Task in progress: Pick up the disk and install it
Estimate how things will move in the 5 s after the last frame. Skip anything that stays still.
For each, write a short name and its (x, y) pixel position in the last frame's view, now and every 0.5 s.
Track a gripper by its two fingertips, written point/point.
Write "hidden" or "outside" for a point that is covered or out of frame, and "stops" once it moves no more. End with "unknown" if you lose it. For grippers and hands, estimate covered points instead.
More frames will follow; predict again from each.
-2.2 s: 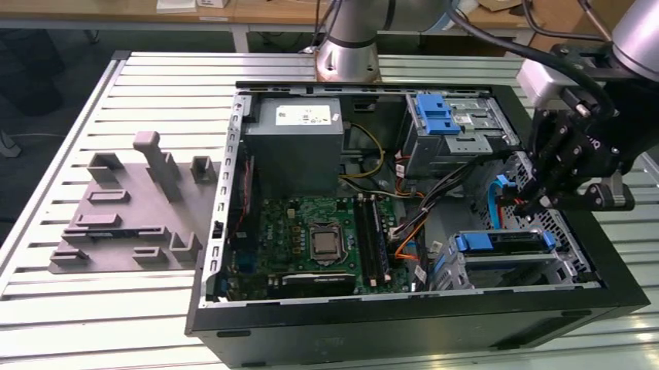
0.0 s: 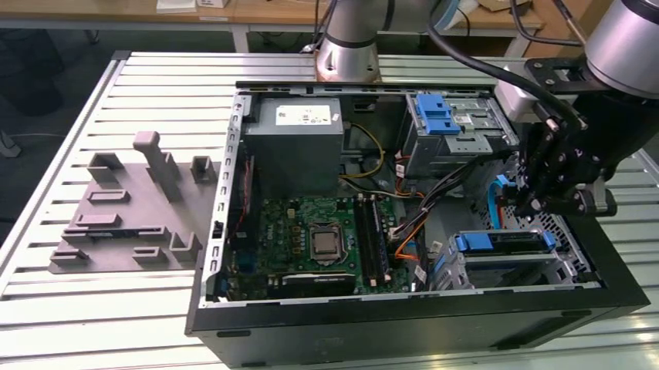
gripper: (525, 204)/(528, 211) (525, 205)/(527, 210) (527, 209)/(529, 214) (530, 216)/(532, 220) (530, 217)/(532, 222) (527, 218)/(529, 223) (527, 220)/(530, 224) (526, 223)/(528, 228) stops

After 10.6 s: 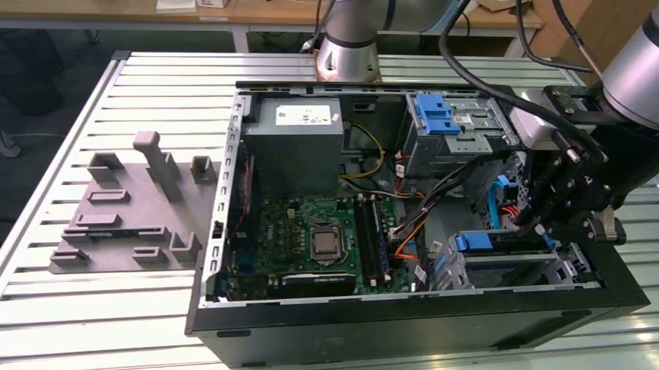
gripper: (526, 223)/(531, 233) (529, 221)/(533, 230) (531, 225)/(531, 225) (531, 225)/(532, 225) (531, 225)/(532, 225) (531, 225)/(532, 225) (526, 225)/(526, 225) (517, 226)/(518, 226) (519, 222)/(519, 223) (527, 212)/(527, 212) (524, 210)/(524, 210)

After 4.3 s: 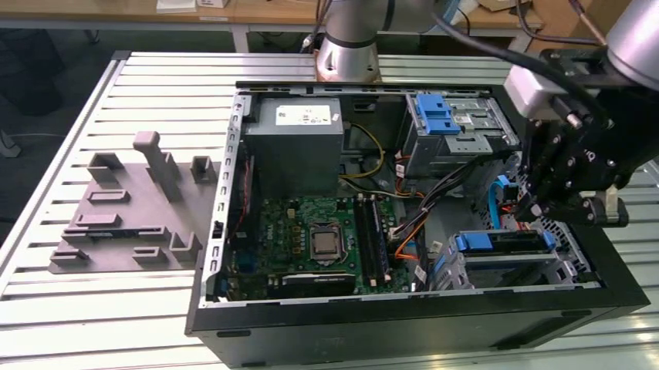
gripper: (524, 216)/(524, 216) (526, 210)/(527, 210) (525, 207)/(525, 207) (527, 198)/(528, 199) (524, 190)/(524, 191) (520, 187)/(520, 188) (516, 182)/(518, 186) (514, 178)/(516, 184) (511, 176)/(516, 186) (509, 176)/(516, 192) (506, 181)/(514, 196)

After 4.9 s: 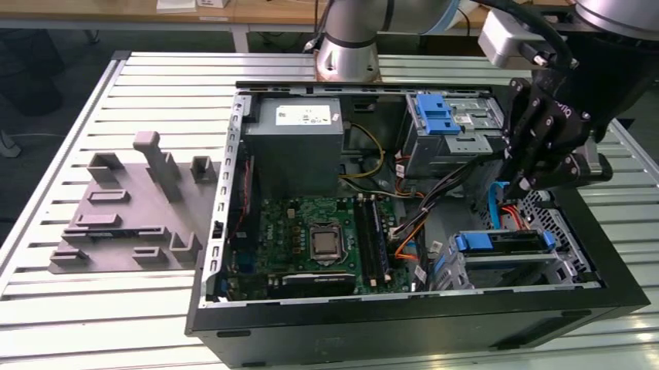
gripper: (507, 180)/(515, 195) (506, 186)/(511, 196) (507, 191)/(509, 195) (507, 192)/(509, 196) (508, 196)/(510, 201) (505, 202)/(507, 206) (506, 214)/(508, 218) (505, 214)/(507, 218) (506, 216)/(507, 220) (507, 221)/(509, 225) (507, 220)/(509, 225)

